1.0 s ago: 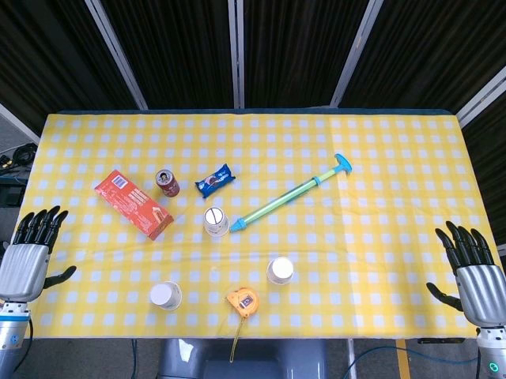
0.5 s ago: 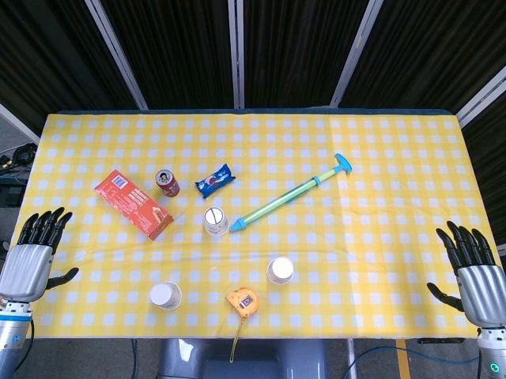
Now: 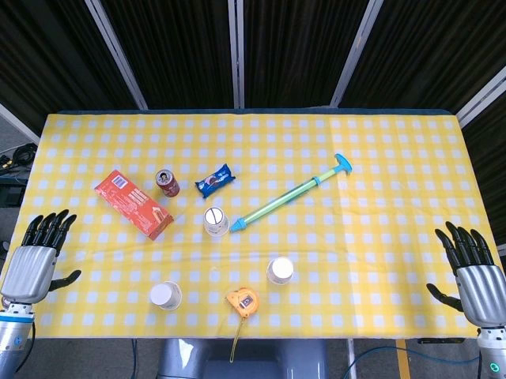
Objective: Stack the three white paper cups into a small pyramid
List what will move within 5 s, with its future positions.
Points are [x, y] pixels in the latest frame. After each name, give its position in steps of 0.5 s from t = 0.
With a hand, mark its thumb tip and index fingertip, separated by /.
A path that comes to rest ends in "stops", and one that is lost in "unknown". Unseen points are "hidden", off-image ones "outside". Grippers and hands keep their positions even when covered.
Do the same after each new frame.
white paper cup: [165, 295] [165, 295] [165, 295] [166, 295] [172, 286] [203, 253] [235, 238] [235, 215] [231, 211] stops
white paper cup with a black line: [216, 221] [216, 221] [216, 221] [216, 221] [216, 221] [216, 221] hidden [207, 216] stops
green and blue water squirter: [291, 195] [291, 195] [291, 195] [291, 195] [291, 195] [291, 195] [287, 190] [265, 162] [259, 160] stops
left robot hand: [80, 272]/[75, 216] [92, 278]/[94, 224] [130, 297]/[148, 257] [156, 306]/[176, 276] [161, 295]/[176, 269] [192, 261]/[207, 238] [227, 245]/[242, 222] [232, 226]/[245, 201] [221, 229]/[240, 185] [156, 235]/[164, 186] [94, 268]/[92, 216]
right robot hand: [428, 285]/[436, 230] [429, 284]/[438, 229] [431, 284]/[442, 228] [435, 283]/[448, 227] [435, 282]/[450, 226] [439, 279]/[455, 223] [443, 275]/[460, 219] [444, 275]/[462, 219] [442, 276]/[459, 220] [435, 279]/[448, 223] [422, 280]/[432, 225]

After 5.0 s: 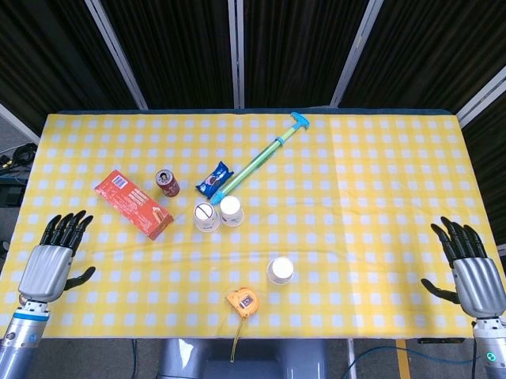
white paper cup: [281, 270] [281, 270] [281, 270] [281, 270] [281, 270] [281, 272] [272, 259] [245, 235] [218, 225] [212, 214] [213, 206]
left robot hand: [94, 268]/[92, 216] [87, 267]/[83, 214] [82, 264]/[75, 211] [81, 262]/[73, 209] [81, 262]/[73, 208] [81, 262]/[73, 208] [80, 262]/[72, 208] [77, 258]/[68, 205] [72, 254]/[60, 201] [75, 254]/[65, 201] [76, 255]/[66, 201]
right robot hand: [422, 280]/[432, 225] [372, 287]/[363, 238] [320, 292]/[304, 249] [297, 294]/[281, 253] [291, 289]/[278, 254] [288, 284]/[280, 256] [280, 270]/[272, 243] [254, 247]/[244, 219] [226, 235]/[217, 207] [218, 224]/[210, 197] [219, 216]/[213, 188]

